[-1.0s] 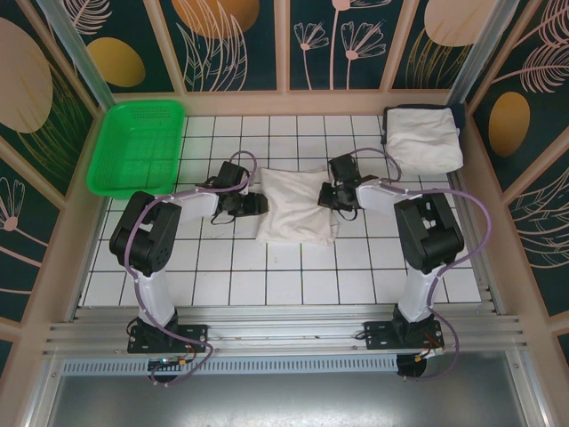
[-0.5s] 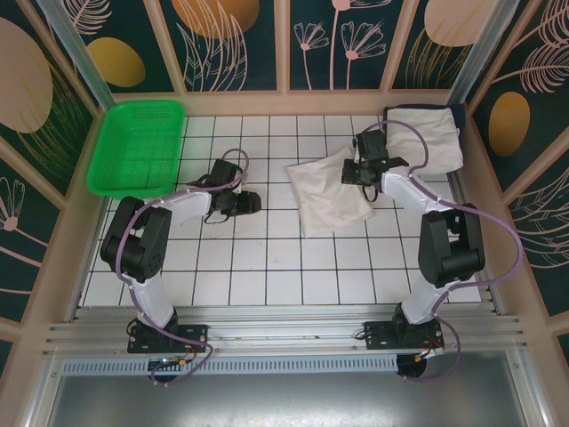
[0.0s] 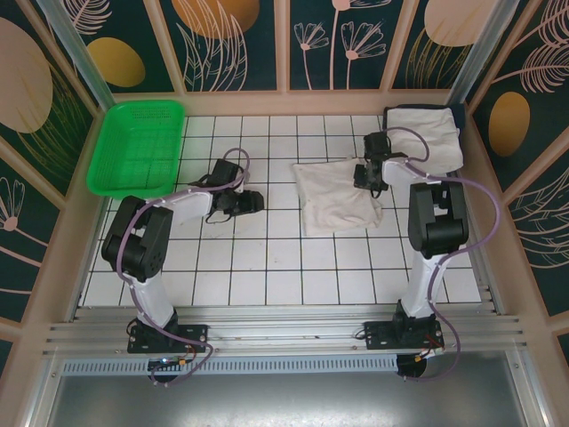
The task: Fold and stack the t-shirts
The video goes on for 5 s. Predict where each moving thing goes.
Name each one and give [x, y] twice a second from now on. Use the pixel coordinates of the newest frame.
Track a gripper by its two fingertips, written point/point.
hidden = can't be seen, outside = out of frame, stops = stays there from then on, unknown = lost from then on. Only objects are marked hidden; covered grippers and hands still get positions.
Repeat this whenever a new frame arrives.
folded white t-shirt: [338, 197] [338, 197] [345, 189] [366, 169] [404, 147] [412, 141] [421, 137] [423, 138] stops
robot's left gripper: [249, 208]/[261, 205] [261, 201]/[274, 199] [261, 201]/[274, 199] [261, 202]/[273, 200] [258, 203]/[271, 201] [258, 201]/[271, 200] [258, 200]/[271, 198] [257, 198]/[270, 196] [257, 198]/[270, 196] [251, 194]/[268, 193] [240, 187]/[258, 184]
robot's right gripper: [361, 182]/[369, 184] [356, 179]/[370, 182] [356, 176]/[356, 176] [383, 136]/[384, 136] [414, 108]/[414, 108] [427, 112]/[427, 112] [454, 106]/[455, 106] [459, 103]/[459, 103] [453, 109]/[471, 115] [430, 115]/[456, 120] [411, 127]/[439, 126]

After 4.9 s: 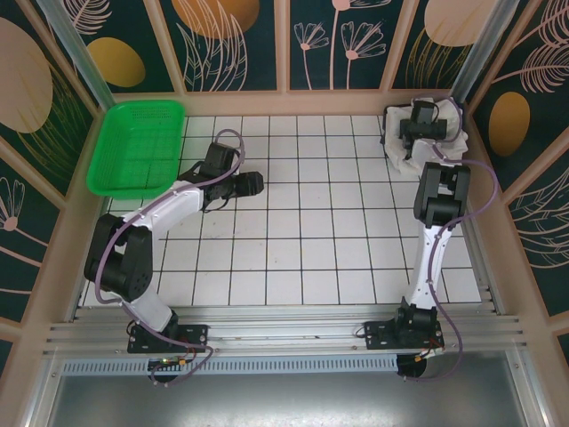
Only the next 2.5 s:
robot's left gripper: [241, 185]/[259, 183] [229, 185]/[257, 182] [204, 181]/[234, 176] [167, 204]/[200, 200] [165, 195]/[197, 194] [155, 195]/[187, 192]
robot's right gripper: [412, 126]/[438, 126] [413, 122]/[443, 124] [413, 132]/[444, 138] [384, 191]/[416, 196] [384, 196]/[415, 201] [393, 190]/[423, 197]

